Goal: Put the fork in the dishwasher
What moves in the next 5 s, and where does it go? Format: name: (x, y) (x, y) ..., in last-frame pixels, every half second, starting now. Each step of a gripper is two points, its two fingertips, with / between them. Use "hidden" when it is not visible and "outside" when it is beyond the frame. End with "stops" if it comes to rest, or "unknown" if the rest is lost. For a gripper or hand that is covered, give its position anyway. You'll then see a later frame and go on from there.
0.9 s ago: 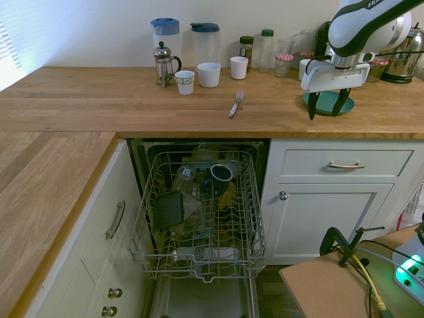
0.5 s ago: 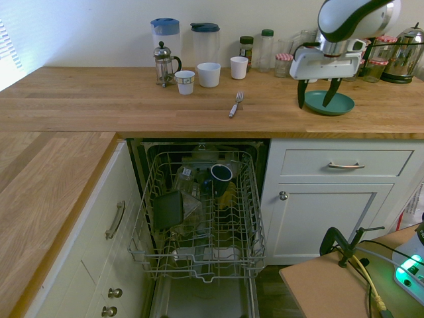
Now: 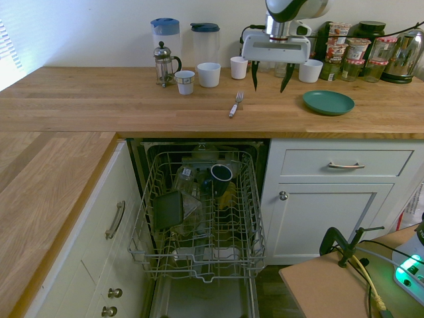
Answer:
fork with white handle: (236, 105) (236, 105) (236, 105) (236, 105) (236, 105) (239, 104) (243, 103) (251, 93) (247, 91) (240, 109) (230, 154)
robot gripper: (256, 91)/(281, 93) (234, 89)/(258, 91) (228, 98)/(250, 100) (225, 105)/(247, 106) (226, 106)/(242, 107) (231, 105)/(242, 106) (239, 103)/(246, 104) (250, 94)/(253, 94) (244, 94)/(249, 94) (237, 112)/(242, 112) (226, 155)/(232, 154)

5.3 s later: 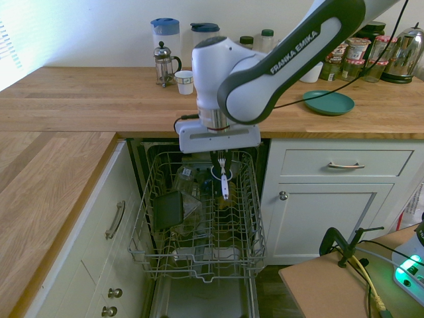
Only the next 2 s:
fork with white handle: (224, 178) (227, 212) (224, 221) (220, 238) (220, 239)
robot gripper: (221, 178)/(226, 177) (224, 209)/(229, 209) (221, 218)/(227, 217) (216, 222)/(228, 221) (217, 212)/(238, 210)

